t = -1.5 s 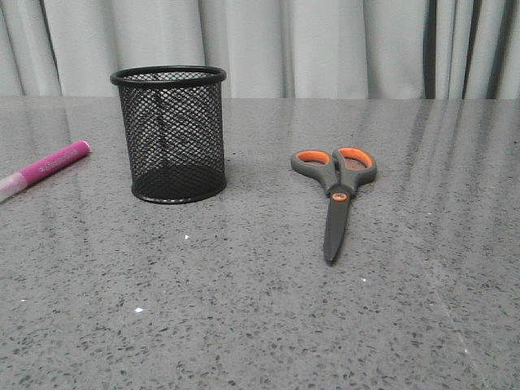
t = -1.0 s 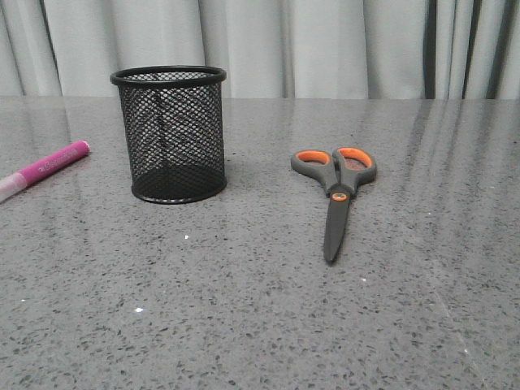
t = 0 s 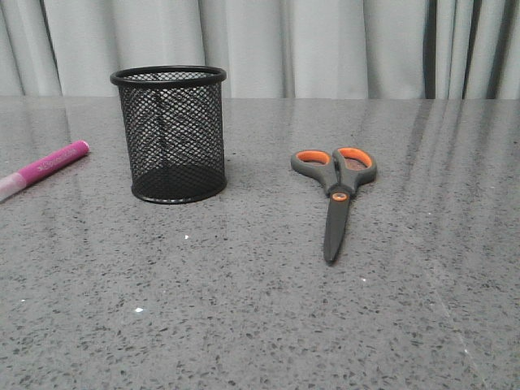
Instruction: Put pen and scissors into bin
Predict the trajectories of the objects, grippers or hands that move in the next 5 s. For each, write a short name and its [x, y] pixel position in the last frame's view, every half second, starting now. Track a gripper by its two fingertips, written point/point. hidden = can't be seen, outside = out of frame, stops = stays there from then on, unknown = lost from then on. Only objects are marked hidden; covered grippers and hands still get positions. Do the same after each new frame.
robot's left gripper: outside outside outside outside outside outside [13, 153]/[47, 146] [45, 173]/[77, 173] [50, 192]/[82, 192] [61, 195]/[69, 195] [36, 46]/[44, 45]

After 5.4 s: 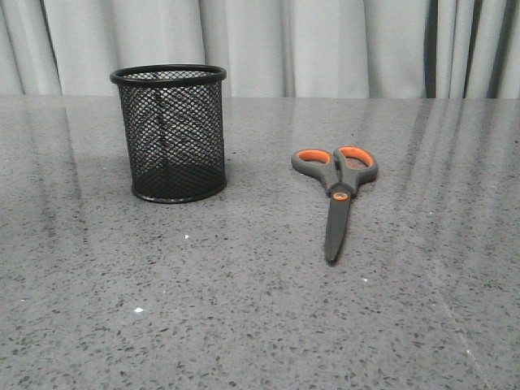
pink pen: hidden [192, 54] [187, 72] [182, 94] [176, 115] stops
robot's left gripper: outside [216, 70]/[224, 69] [218, 81]/[227, 80] [201, 24]/[234, 21] outside outside outside outside stops
robot's right gripper: outside outside outside outside outside outside [507, 21]/outside [415, 65]/[469, 89] [333, 155]/[392, 152] [323, 191]/[380, 187] [322, 185]/[355, 181]

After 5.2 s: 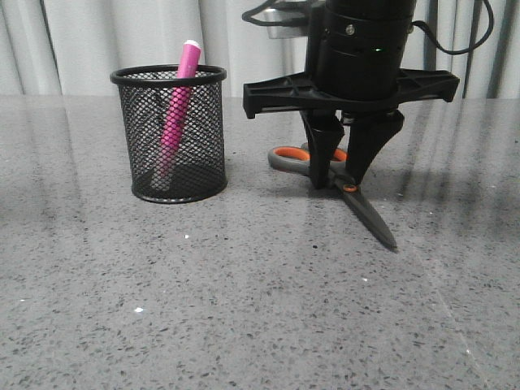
gray and orange scissors: [337, 182] [321, 65] [239, 1] [186, 6] [183, 34] [186, 62] [171, 75] [147, 84] [141, 87] stops
robot's right gripper: [326, 182]/[350, 178] [327, 50]/[351, 51] outside outside [166, 13]/[187, 17] [166, 38]/[187, 41] [160, 45]/[184, 48] outside outside outside outside

